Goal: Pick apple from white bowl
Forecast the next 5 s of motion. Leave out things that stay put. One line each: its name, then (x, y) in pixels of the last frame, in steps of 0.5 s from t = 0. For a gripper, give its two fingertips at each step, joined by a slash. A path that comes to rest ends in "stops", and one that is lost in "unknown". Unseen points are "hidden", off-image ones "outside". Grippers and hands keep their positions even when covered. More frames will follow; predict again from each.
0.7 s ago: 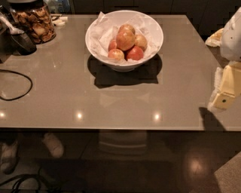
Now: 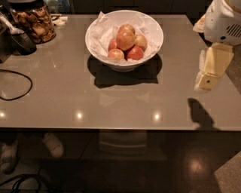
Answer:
robot gripper with yellow fingers: (201, 91)/(194, 29) (187, 78)/(182, 21) (172, 64)/(171, 12) (156, 50)/(159, 3) (143, 40)/(148, 0) (136, 35)/(142, 0) (133, 32)/(139, 0) (130, 33)/(136, 1) (128, 35)/(134, 5) (126, 38)/(132, 9) (124, 43)/(131, 15)

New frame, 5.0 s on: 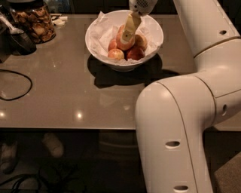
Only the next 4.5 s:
red-yellow apple: (125, 40) (125, 40) (125, 40) (125, 40) (125, 40) (126, 40) (125, 40) (123, 35) (123, 24) (123, 14)
robot gripper with yellow fingers: (124, 43)/(131, 15) (124, 45)/(130, 18) (123, 47)/(129, 21) (122, 50)/(128, 23) (121, 52)/(127, 26) (123, 49)/(127, 31) (122, 48)/(126, 32) (120, 44)/(124, 28) (122, 34)/(125, 16) (123, 25)/(126, 6)

